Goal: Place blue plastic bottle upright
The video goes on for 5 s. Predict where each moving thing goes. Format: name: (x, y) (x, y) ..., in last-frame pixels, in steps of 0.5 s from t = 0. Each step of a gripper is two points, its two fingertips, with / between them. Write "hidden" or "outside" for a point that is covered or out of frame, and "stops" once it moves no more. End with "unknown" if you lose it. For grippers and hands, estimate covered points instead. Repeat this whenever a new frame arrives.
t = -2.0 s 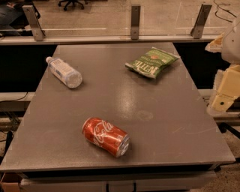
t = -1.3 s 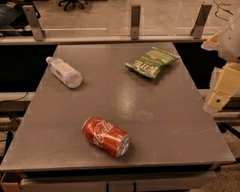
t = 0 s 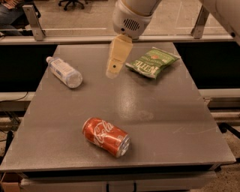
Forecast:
clear plastic water bottle with blue label: (65, 73) (65, 73) (65, 73) (65, 73) (65, 73) (65, 73) (65, 73) (65, 73) (70, 67) (77, 59) (87, 50)
robot gripper with yellow fingers: (111, 76)/(119, 32) (95, 73)/(108, 34) (80, 70)/(96, 36) (66, 68)/(87, 38) (56, 67)/(83, 41) (46, 67)/(78, 45) (38, 70)/(73, 47) (45, 77)/(72, 56) (53, 73)/(74, 55) (63, 64)/(78, 49) (73, 54)/(85, 41)

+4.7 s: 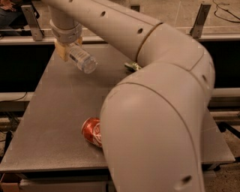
clear plastic water bottle with blue label: (79, 56) (90, 46) (102, 37) (114, 42) (126, 47) (137, 52) (142, 58) (145, 65) (148, 71) (152, 73) (155, 74)
robot gripper with yellow fingers: (67, 61)/(79, 47) (77, 51)/(87, 38) (87, 40)/(96, 30) (100, 44)/(108, 33) (113, 48)/(120, 36) (123, 53)/(131, 40) (130, 59)/(137, 46) (135, 66)/(141, 52) (138, 73)/(145, 59) (143, 75)/(150, 61) (147, 76)/(154, 62)

